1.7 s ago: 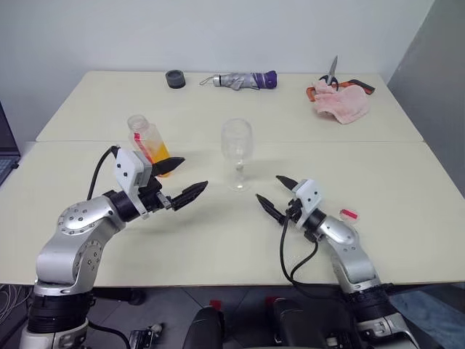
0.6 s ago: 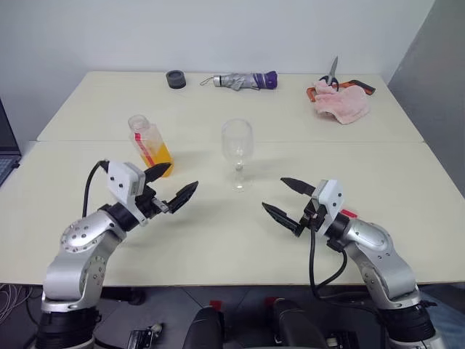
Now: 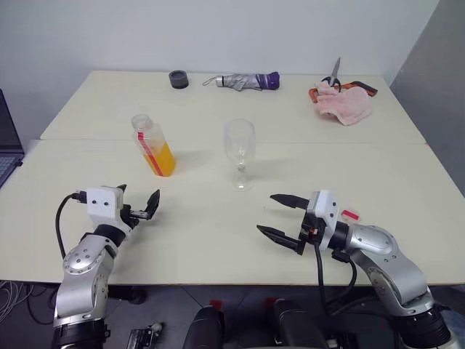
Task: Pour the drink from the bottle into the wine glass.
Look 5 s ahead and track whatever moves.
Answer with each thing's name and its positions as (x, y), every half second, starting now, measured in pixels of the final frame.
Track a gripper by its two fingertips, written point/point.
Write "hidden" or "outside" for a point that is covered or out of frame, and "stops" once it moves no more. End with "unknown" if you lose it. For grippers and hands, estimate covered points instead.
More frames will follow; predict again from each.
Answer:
left gripper: (126, 184)/(159, 189) (127, 166)/(159, 174) (129, 159)/(160, 168) (130, 158)/(161, 166) (129, 157)/(161, 165) (129, 157)/(160, 165) (129, 157)/(160, 164) (132, 150)/(163, 157) (138, 138)/(169, 147) (140, 135)/(170, 142) (142, 135)/(167, 141)
right gripper: (270, 196)/(256, 225) (266, 198)/(254, 229) (265, 198)/(252, 229) (264, 195)/(251, 225) (263, 193)/(250, 223) (262, 192)/(248, 222) (260, 191)/(246, 221) (257, 191)/(243, 221) (253, 190)/(240, 220) (250, 186)/(237, 217) (249, 185)/(235, 216)

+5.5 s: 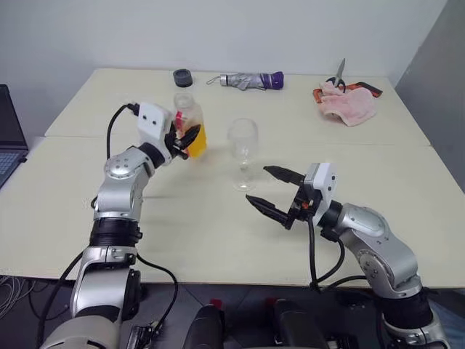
clear plastic bottle of orange drink: (190, 126) (209, 115) (217, 105) (216, 102) (213, 95) (211, 92) (209, 89) (209, 84) (208, 79) (207, 76) (208, 75)
left gripper: (177, 118)/(201, 124) (199, 106)/(221, 119) (213, 92)/(226, 113) (222, 89)/(219, 113) (220, 83)/(217, 108) (219, 80)/(215, 105) (218, 77)/(213, 102) (218, 72)/(212, 97) (217, 67)/(211, 92) (215, 64)/(209, 89) (215, 63)/(210, 88)
right gripper: (263, 167)/(245, 195) (269, 149)/(247, 174) (274, 143)/(251, 166) (279, 154)/(258, 177) stops

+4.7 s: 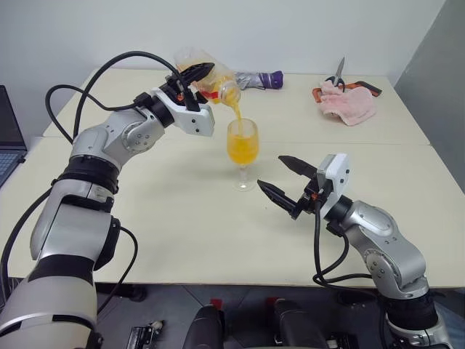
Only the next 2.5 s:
clear plastic bottle of orange drink: (207, 76) (208, 75) (195, 86) (166, 114) (145, 143) (139, 155)
left gripper: (215, 63)/(209, 89) (215, 63)/(210, 88) (190, 78)/(205, 91) (153, 108)/(178, 114) (135, 135)/(160, 142) (124, 147)/(156, 158)
right gripper: (278, 156)/(256, 180) (278, 156)/(256, 180) (275, 159)/(255, 183) (262, 170)/(247, 199) (251, 177)/(239, 210) (246, 181)/(236, 215)

